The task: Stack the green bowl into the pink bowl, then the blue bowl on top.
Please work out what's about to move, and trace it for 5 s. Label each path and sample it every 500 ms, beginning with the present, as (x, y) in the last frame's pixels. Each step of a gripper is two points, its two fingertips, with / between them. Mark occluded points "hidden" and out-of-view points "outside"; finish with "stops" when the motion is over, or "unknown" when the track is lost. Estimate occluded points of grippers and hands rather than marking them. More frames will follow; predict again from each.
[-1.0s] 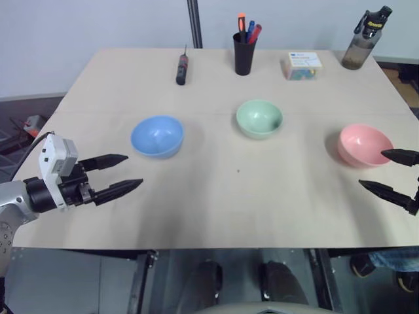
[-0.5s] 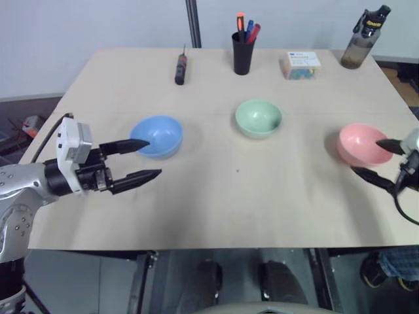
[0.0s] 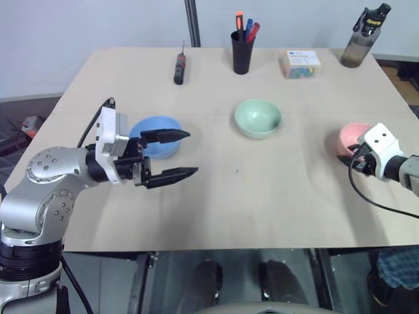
pink bowl: (364, 145) (319, 155) (263, 170) (264, 170) (264, 170) (264, 170) (264, 170) (264, 167) (261, 169) (264, 168) (265, 167)
green bowl: (259, 119) (259, 119) (259, 119) (259, 119) (261, 117) (267, 108) (273, 99) (267, 166) (261, 166) (265, 165) (266, 165)
left gripper: (191, 134)/(198, 169) (193, 134)/(201, 168) (195, 133)/(204, 166) (192, 120)/(206, 150) (244, 115)/(238, 130) (251, 119)/(247, 130) (258, 123)/(256, 129) (259, 158)/(251, 173) (227, 117)/(224, 150) (195, 128)/(197, 149) (175, 143)/(175, 150)
right gripper: (347, 147)/(336, 156) (305, 162)/(301, 172) (256, 182)/(253, 196) (268, 139)/(255, 171) (302, 122)/(280, 151) (315, 130)/(290, 159) (327, 138)/(301, 167) (329, 139)/(304, 169) (312, 137)/(291, 170) (298, 134)/(281, 168) (286, 132)/(272, 167)

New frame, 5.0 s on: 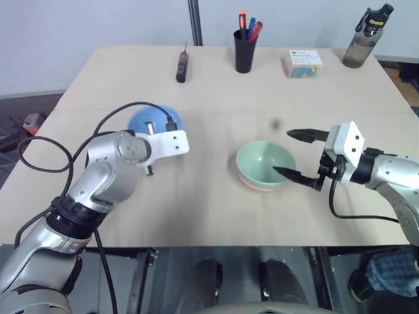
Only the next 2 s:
blue bowl: (156, 129) (217, 118) (259, 123) (266, 145) (270, 159)
left gripper: (175, 143)/(175, 150) (218, 140)/(220, 147) (237, 138)/(243, 150) (215, 134)/(227, 157) (202, 132)/(217, 160)
right gripper: (286, 132)/(272, 167) (312, 144)/(293, 177) (334, 156)/(313, 186) (332, 154)/(312, 183) (331, 152)/(312, 181)

